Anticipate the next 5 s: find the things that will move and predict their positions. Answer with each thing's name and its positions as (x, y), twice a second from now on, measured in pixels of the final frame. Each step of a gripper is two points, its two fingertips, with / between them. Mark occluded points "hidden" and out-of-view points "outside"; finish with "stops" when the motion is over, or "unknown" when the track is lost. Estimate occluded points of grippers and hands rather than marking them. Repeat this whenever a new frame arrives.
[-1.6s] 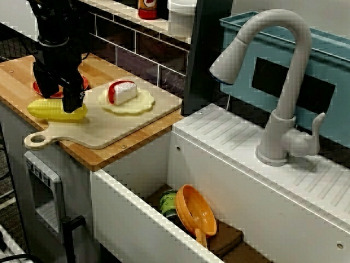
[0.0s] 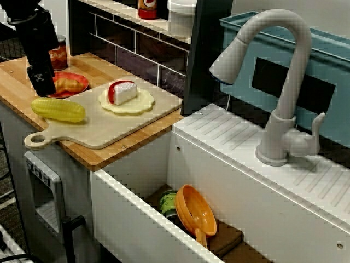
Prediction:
yellow corn cob: (59, 110) (58, 110) (58, 110) (58, 109) (61, 106) (65, 99) (71, 90) (81, 86) (101, 95) (124, 107) (146, 119)
black robot gripper: (43, 79)/(47, 95) (45, 87)/(47, 103) (48, 95)/(47, 111) (53, 102)/(53, 123) (57, 101)/(61, 122) (62, 96)/(66, 113) (67, 89)/(72, 105) (77, 85)/(82, 101) (96, 94)/(103, 111) (117, 107)/(127, 123) (138, 119)/(151, 136)

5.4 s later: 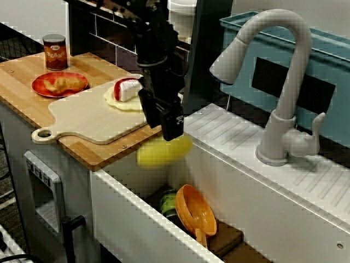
yellow corn cob: (165, 151) (155, 188) (153, 196) stops
red and white cheese wedge: (127, 89) (127, 89) (127, 89) (127, 89) (127, 89) (127, 89) (127, 89) (128, 89) (128, 90) (123, 90) (115, 90)
pale yellow scalloped plate: (132, 98) (132, 98) (132, 98) (132, 98) (132, 98) (132, 98) (132, 98) (132, 97) (131, 97) (128, 98) (123, 99)
black robot gripper: (153, 125)/(173, 139) (129, 114)/(151, 125) (110, 94)/(134, 107) (113, 84)/(138, 96) (118, 71)/(141, 82) (114, 63)/(137, 73) (112, 68)/(136, 78) (115, 78)/(138, 88) (116, 84)/(135, 93) (113, 86)/(129, 94) (105, 85)/(121, 93)

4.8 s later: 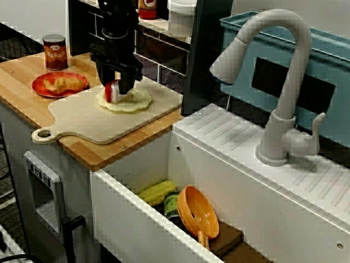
red and white cheese wedge: (118, 90) (109, 91) (94, 96) (78, 101) (62, 106) (69, 114) stops
black robot gripper: (108, 86)/(124, 94) (99, 86)/(116, 94) (84, 90)/(100, 100) (68, 95)/(84, 106) (51, 100)/(68, 112) (48, 89)/(74, 103) (51, 70)/(75, 82) (49, 58)/(69, 71) (51, 61)/(64, 76) (53, 65)/(59, 81) (62, 67)/(70, 83)

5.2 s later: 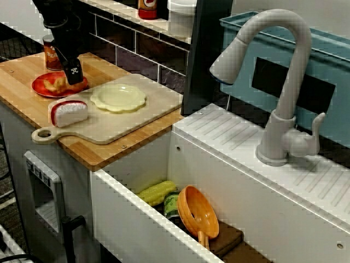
golden toy chicken piece: (64, 85) (64, 85) (64, 85) (64, 85) (64, 85) (63, 85) (62, 84) (62, 84) (61, 84) (57, 85) (44, 85)
black robot gripper: (66, 68)/(76, 84) (71, 71)/(81, 87) (67, 74)/(78, 90) (61, 71)/(71, 86) (62, 68)/(72, 83) (65, 71)/(75, 86) (69, 73)/(79, 88) (72, 76)/(80, 88) (72, 75)/(80, 85) (70, 71)/(77, 80) (66, 68)/(72, 76)

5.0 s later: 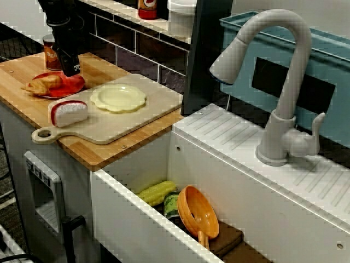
black robot gripper: (66, 68)/(72, 76) (63, 69)/(75, 80) (60, 73)/(71, 85) (56, 73)/(68, 86) (53, 70)/(66, 84) (49, 69)/(62, 82) (43, 70)/(56, 83) (40, 74)/(54, 86) (43, 73)/(56, 86) (46, 74)/(60, 87) (48, 75)/(62, 89)

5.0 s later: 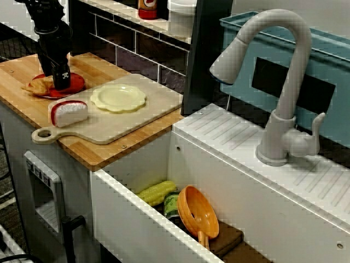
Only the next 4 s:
golden toy chicken piece: (44, 85) (44, 85) (43, 84) (43, 82) (47, 74) (59, 75) (66, 79) (73, 82) (83, 87)
black robot gripper: (48, 75)/(62, 89) (44, 76)/(59, 92) (43, 76)/(56, 92) (44, 74)/(55, 87) (48, 67)/(60, 78) (61, 68)/(73, 79) (69, 72)/(80, 83) (75, 75)/(87, 86) (86, 79)/(98, 91)

